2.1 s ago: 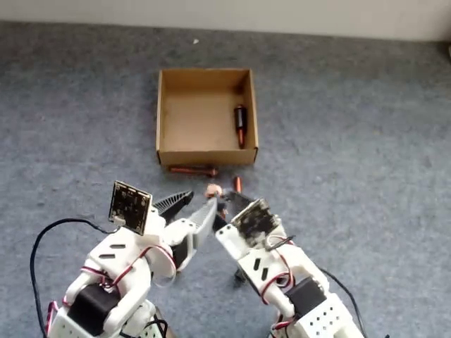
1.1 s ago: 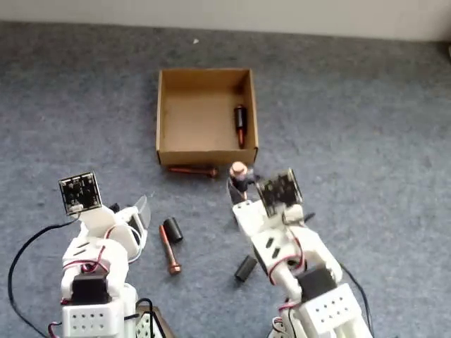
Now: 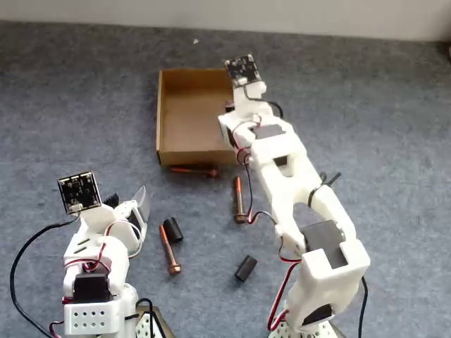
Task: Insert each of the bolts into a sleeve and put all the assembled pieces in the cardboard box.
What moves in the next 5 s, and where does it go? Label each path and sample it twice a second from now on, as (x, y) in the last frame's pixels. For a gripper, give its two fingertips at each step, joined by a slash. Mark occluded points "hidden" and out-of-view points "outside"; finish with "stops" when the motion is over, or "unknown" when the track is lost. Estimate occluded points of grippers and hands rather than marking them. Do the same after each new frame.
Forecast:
copper bolt in black sleeve: (233, 123) (224, 125) (215, 128) (208, 130) stops
black sleeve: (173, 230) (173, 230) (173, 230) (173, 230) (173, 230) hidden hidden hidden hidden (297, 186) (304, 182)
left gripper: (116, 194)/(144, 185) (108, 194)/(135, 183) (99, 193)/(126, 181) (92, 192)/(119, 179) (92, 192)/(119, 179) (92, 192)/(119, 179) (92, 192)/(119, 179) (92, 191)/(121, 180) (99, 188)/(127, 188) (106, 186)/(133, 196) (129, 205)/(142, 224)
right gripper: (227, 123)/(242, 118) (204, 154)/(219, 148) (181, 186)/(195, 179) (162, 213)/(177, 205) (164, 225)/(180, 217) (164, 234)/(180, 226) (168, 237)/(182, 230) (229, 199)/(243, 194) (255, 193)/(271, 190) (282, 186)/(299, 185) (293, 182)/(311, 183)

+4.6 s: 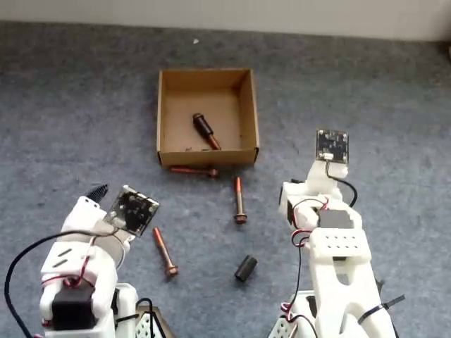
copper bolt: (165, 253) (165, 253) (166, 252) (169, 251) hidden (171, 187) (166, 171) (180, 163) (191, 164) (200, 172) (205, 174)
black sleeve: (297, 186) (306, 181) (308, 180) (312, 181) (313, 180) (293, 177) (262, 176) (220, 191) (206, 194) (211, 191) (210, 194)
left gripper: (107, 185)/(134, 197) (134, 210)/(144, 231) (147, 233)/(153, 254) (161, 245)/(169, 252) (167, 230)/(175, 235) (166, 196)/(175, 198) (157, 161)/(171, 162) (171, 151)/(187, 150) (181, 152)/(198, 151) (189, 159)/(205, 161) (195, 161)/(210, 164)
right gripper: (287, 185)/(304, 184) (294, 181)/(313, 182) (297, 180)/(315, 182) (300, 180)/(319, 182) (301, 180)/(319, 182) (282, 177)/(300, 178) (254, 180)/(270, 173) (211, 200)/(225, 183) (197, 204)/(211, 184) (202, 200)/(215, 181) (202, 204)/(215, 184)

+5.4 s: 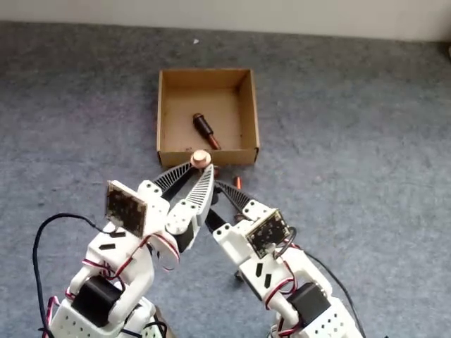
copper bolt: (206, 176) (222, 187) (234, 188) (232, 165) (229, 141) (232, 130) (233, 123) stops
black sleeve: (212, 192) (221, 187) (233, 188) (231, 164) hidden hidden hidden (233, 121) stops
left gripper: (195, 163)/(211, 165) (185, 166)/(207, 174) (131, 183)/(153, 182) (120, 194)/(136, 193) (126, 197)/(139, 198) (124, 197)/(137, 198) stops
right gripper: (204, 202)/(216, 182) (211, 188)/(228, 175) (223, 188)/(240, 177) (221, 165)/(239, 156) (219, 143)/(237, 136) (224, 131)/(240, 125) (230, 126)/(247, 119) (245, 163)/(263, 157) (251, 221)/(270, 218) (241, 255)/(262, 255) (235, 264)/(255, 268)

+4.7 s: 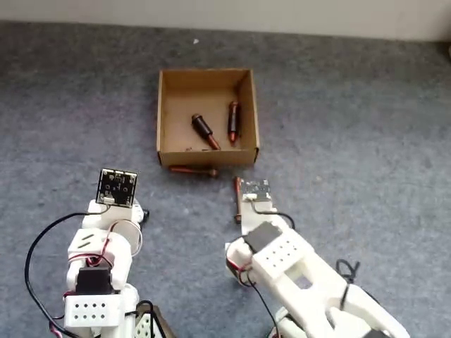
left gripper: (123, 196)/(136, 197) (121, 196)/(135, 197) (121, 196)/(135, 197) (122, 196)/(135, 197) (129, 192)/(143, 197) (168, 178)/(181, 194) (192, 168)/(197, 186) (199, 161)/(204, 179) (200, 161)/(206, 178) (200, 161)/(208, 178) (197, 159)/(206, 180)
right gripper: (235, 263)/(256, 265) (235, 265)/(254, 270) (237, 266)/(252, 272) (260, 210)/(277, 212) (289, 188)/(307, 195) (296, 184)/(313, 193) stops

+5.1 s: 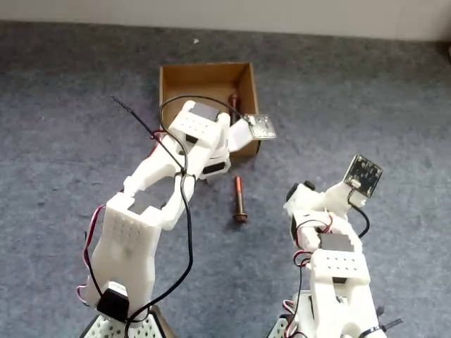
copper bolt: hidden (192, 183) hidden hidden (162, 136) (164, 146) (172, 157) (185, 168) (185, 171) (185, 171) (190, 172)
black sleeve: (307, 189) (307, 189) (300, 194) (262, 189) (223, 192) (202, 194) (196, 195) stops
left gripper: (195, 158)/(205, 180) (197, 177)/(201, 185) (189, 170)/(195, 177) (168, 152)/(178, 156) (154, 127)/(169, 129) (151, 132)/(168, 133) (159, 143)/(176, 144) (172, 152)/(188, 154) (173, 156)/(190, 158) (173, 155)/(189, 158) (177, 156)/(193, 160)
right gripper: (296, 184)/(313, 193) (296, 184)/(313, 193) (288, 191)/(307, 196) (252, 189)/(271, 190) (213, 195)/(231, 188) (192, 197)/(209, 186) (187, 200)/(202, 186) (188, 204)/(202, 187) stops

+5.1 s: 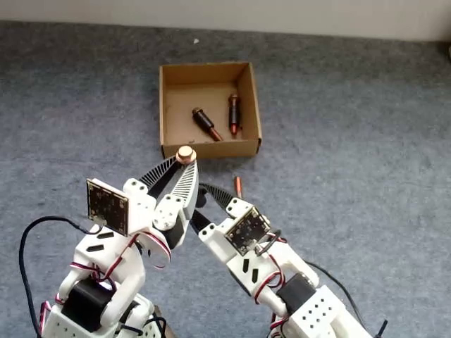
copper bolt in black sleeve: (206, 124) (206, 124) (206, 124) (206, 124) (206, 124) (206, 124) hidden hidden hidden (195, 137) (195, 137)
copper bolt: (191, 173) (208, 174) (226, 176) (238, 182) (237, 171) (231, 142) hidden hidden hidden (211, 122) (211, 122)
black sleeve: (199, 196) (213, 189) (226, 181) (237, 183) (237, 172) (230, 142) hidden hidden hidden (218, 131) (218, 131)
left gripper: (178, 156)/(195, 161) (150, 161)/(167, 164) (121, 165)/(140, 167) (94, 176)/(114, 177) (78, 194)/(99, 194) (74, 201)/(95, 203) (69, 201)/(90, 203) (63, 201)/(85, 203) (48, 209)/(68, 209) (32, 216)/(51, 215) (32, 216)/(51, 215)
right gripper: (190, 206)/(202, 184) (202, 193)/(217, 177) (214, 180)/(232, 171) (225, 179)/(244, 174) (227, 172)/(245, 166) (216, 140)/(234, 134) (203, 133)/(222, 125) (190, 125)/(210, 116) (160, 173)/(174, 160) (130, 222)/(138, 204) (133, 220)/(139, 205)

